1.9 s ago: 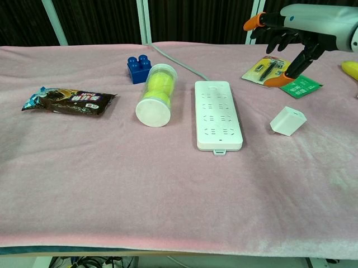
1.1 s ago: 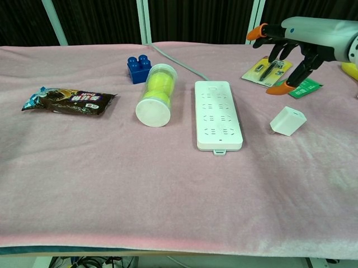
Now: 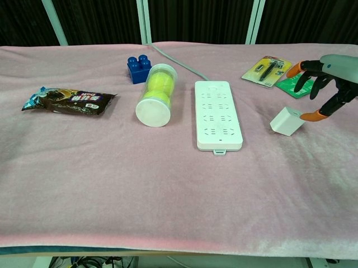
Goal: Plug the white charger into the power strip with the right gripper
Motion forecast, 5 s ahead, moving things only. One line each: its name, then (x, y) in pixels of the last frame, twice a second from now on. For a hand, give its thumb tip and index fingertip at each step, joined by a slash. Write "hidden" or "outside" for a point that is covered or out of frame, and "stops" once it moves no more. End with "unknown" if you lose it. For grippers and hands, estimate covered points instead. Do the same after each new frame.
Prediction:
white charger: (288, 121) (288, 121) (288, 121) (288, 121) (288, 121) (286, 120) (278, 112) (259, 105) (240, 111) (240, 115) (239, 115)
robot hand with orange fingertips: (301, 117)/(288, 76) (300, 125)/(289, 95) (291, 126)/(282, 104) (289, 125)/(281, 108) (288, 125)/(281, 111) (285, 123)/(280, 110) (277, 115)/(271, 102) (258, 109)/(251, 95) (237, 114)/(232, 100) (237, 119)/(233, 105) (235, 118)/(232, 105)

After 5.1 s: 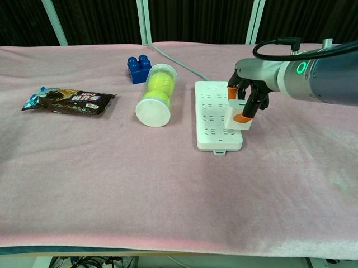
white charger: (239, 114) (235, 117) (240, 117) (239, 119) (238, 122) (235, 125) (234, 126) (233, 125) (232, 126) (232, 127) (233, 129)
robot hand with orange fingertips: (234, 118)/(232, 104) (232, 121)/(229, 107) (235, 119)/(233, 107) (235, 123)/(233, 110) (234, 126)/(231, 112) (232, 130)/(228, 116) (229, 134)/(224, 119) (227, 136)/(221, 121) (226, 138)/(220, 124) (226, 139)/(220, 126) (226, 142)/(220, 128)

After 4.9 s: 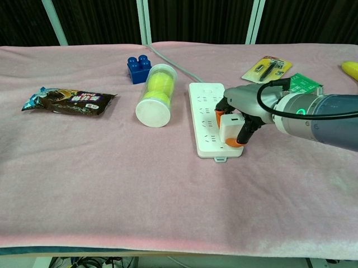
white charger: (233, 128) (233, 131) (234, 132) (234, 130) (236, 124) (237, 121) stops
robot hand with orange fingertips: (227, 141)/(220, 127) (226, 144)/(221, 130) (227, 144)/(222, 131) (228, 140)/(220, 128) (234, 127)/(225, 115) (241, 112)/(232, 104) (235, 100)/(232, 102) (234, 107)/(233, 111) (233, 109)/(233, 113) (235, 110)/(234, 114) (242, 90)/(231, 64)

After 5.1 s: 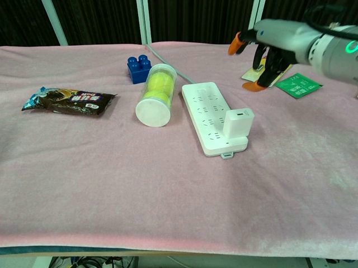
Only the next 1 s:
robot hand with orange fingertips: (243, 86)/(230, 54) (357, 64)/(352, 17) outside

